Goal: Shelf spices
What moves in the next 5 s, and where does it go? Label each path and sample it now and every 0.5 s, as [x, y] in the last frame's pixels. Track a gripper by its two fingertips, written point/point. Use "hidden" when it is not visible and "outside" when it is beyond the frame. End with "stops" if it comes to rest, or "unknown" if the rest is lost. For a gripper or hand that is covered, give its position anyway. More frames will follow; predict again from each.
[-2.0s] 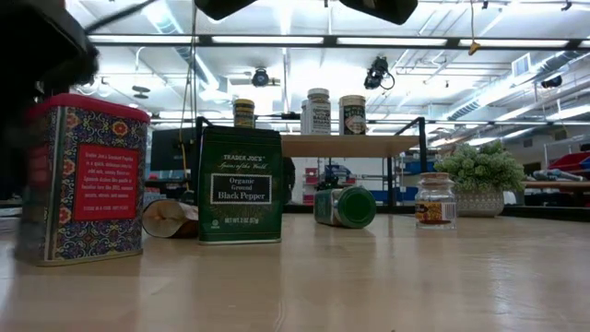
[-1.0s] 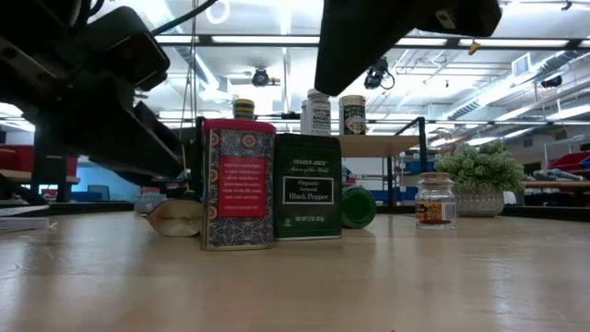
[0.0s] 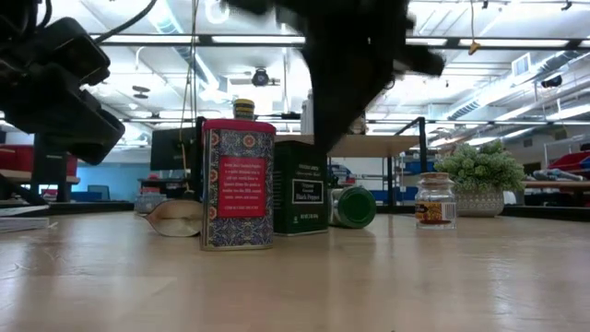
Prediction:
smoked paprika tin with red lid: [238, 184] [238, 184] [238, 184] [245, 185] [262, 185] [271, 185] [287, 186] [292, 187] [294, 187] stops
robot's left gripper: [113, 135]/[113, 135] [100, 135]/[100, 135] [95, 144]/[95, 144] [96, 144]/[96, 144] [96, 143]/[96, 143] [96, 144]/[96, 144] [95, 146]/[95, 146] [95, 146]/[95, 146] [96, 142]/[96, 142] [106, 144]/[106, 144] [107, 144]/[107, 144]
robot's right gripper: [321, 147]/[321, 147] [259, 100]/[265, 103] [213, 83]/[284, 121] [199, 89]/[281, 131] [223, 147]/[303, 177] [236, 157]/[304, 183] [274, 171]/[331, 187] [260, 137]/[302, 156] [272, 136]/[311, 157] [280, 142]/[318, 162] [281, 149]/[319, 164]

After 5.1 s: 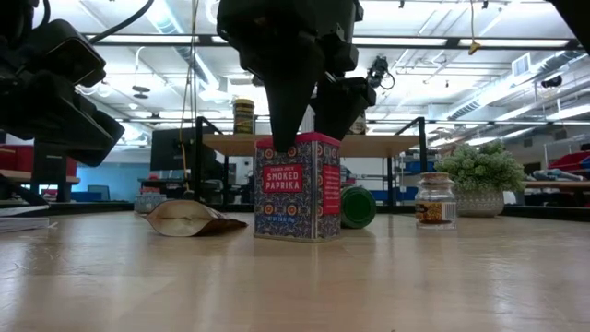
smoked paprika tin with red lid: [298, 187] [293, 180] [308, 127] [311, 90] [296, 82] [282, 91] [276, 98] [271, 106] [274, 131] [281, 168] [288, 197]
robot's left gripper: [107, 143]/[107, 143] [104, 144]/[104, 144] [103, 143]/[103, 143] [140, 148]/[140, 148] [168, 149]/[168, 149] [186, 133]/[186, 133] [190, 137]/[190, 137] stops
robot's right gripper: [282, 149]/[319, 164] [283, 148]/[311, 161] [300, 91]/[323, 114] [313, 37]/[325, 56] [295, 71]/[298, 77] [286, 84]/[288, 88] [277, 88]/[279, 91] [266, 79]/[269, 85] [266, 90]/[270, 91] [276, 81]/[279, 80] [315, 86]/[324, 92]

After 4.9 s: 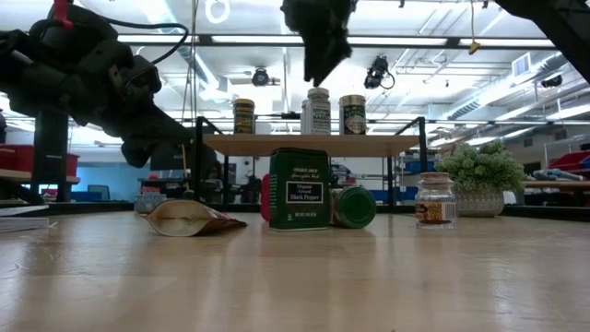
robot's left gripper: [191, 136]/[191, 136] [197, 124]/[196, 118] [198, 128]/[195, 115] [220, 108]/[216, 97] [275, 101]/[269, 105] [299, 114]/[294, 117] [307, 113]/[284, 134] [306, 125]/[281, 150] [300, 137]/[273, 160] [302, 179]/[270, 203] [295, 180]/[261, 204]
robot's right gripper: [306, 82]/[314, 87] [331, 95]/[340, 94] [339, 132]/[353, 124] [416, 128]/[438, 126] [435, 133]/[455, 143] [438, 137]/[456, 147] stops

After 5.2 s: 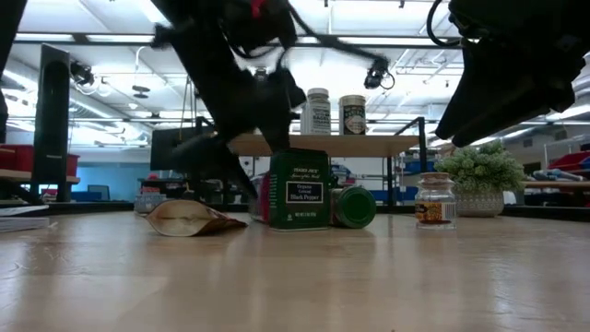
robot's left gripper: [290, 170]/[258, 197] [268, 143]/[248, 159] [237, 90]/[224, 87] [204, 105]/[195, 101] [188, 115]/[176, 104] [191, 108]/[179, 97] stops
robot's right gripper: [438, 138]/[454, 146] [432, 132]/[448, 143] [353, 91]/[373, 112] [270, 57]/[287, 76] [222, 105]/[240, 114] [232, 117]/[252, 127] [247, 135]/[273, 145] [248, 139]/[280, 149] [246, 138]/[280, 150] [254, 164]/[292, 175] [263, 201]/[295, 205]

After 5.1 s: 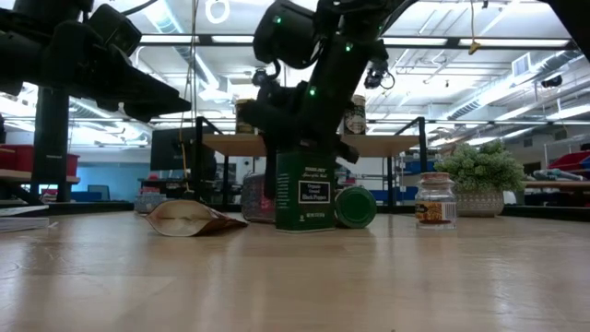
smoked paprika tin with red lid: [276, 198] [277, 158] [279, 117] [276, 101] [268, 92] [265, 89] [277, 79] [283, 72] [290, 28] [290, 0] [289, 0]
robot's left gripper: [191, 107]/[179, 96] [191, 105]/[181, 88] [207, 64]/[196, 42] [251, 58]/[238, 44] [270, 87]/[256, 69] [271, 95]/[261, 81] [277, 89]/[268, 75] [274, 97]/[264, 86] [305, 45]/[303, 26] outside outside
robot's right gripper: [266, 195]/[291, 199] [275, 163]/[292, 171] [283, 101]/[295, 117] [285, 98]/[294, 114] [274, 82]/[283, 100] [272, 79]/[282, 99] [290, 56]/[300, 81] [347, 50]/[355, 75] outside [418, 29]/[434, 57] [369, 57]/[391, 68]

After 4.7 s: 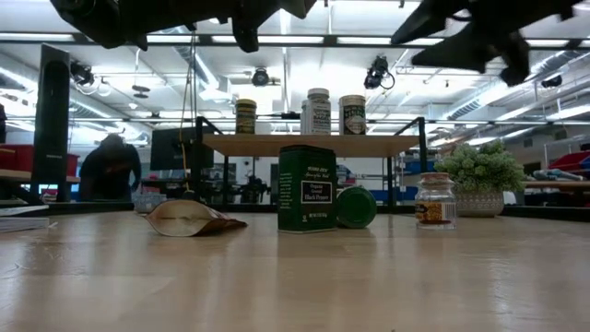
smoked paprika tin with red lid: [288, 0] [290, 0] [290, 0] [289, 0] [290, 4] [295, 10] [300, 16] [301, 18] [301, 18] [310, 24] [343, 41]
robot's left gripper: outside outside outside outside outside outside [300, 25]/outside [300, 27]/outside [301, 32]/outside [296, 31]/outside [262, 41]/[247, 8]
robot's right gripper: [392, 43]/[411, 62] [354, 29]/[375, 40] [331, 25]/[362, 53] outside/[385, 24] outside outside outside/[320, 13] outside/[323, 19] outside/[324, 19] outside/[333, 24] [352, 17]/[360, 43]

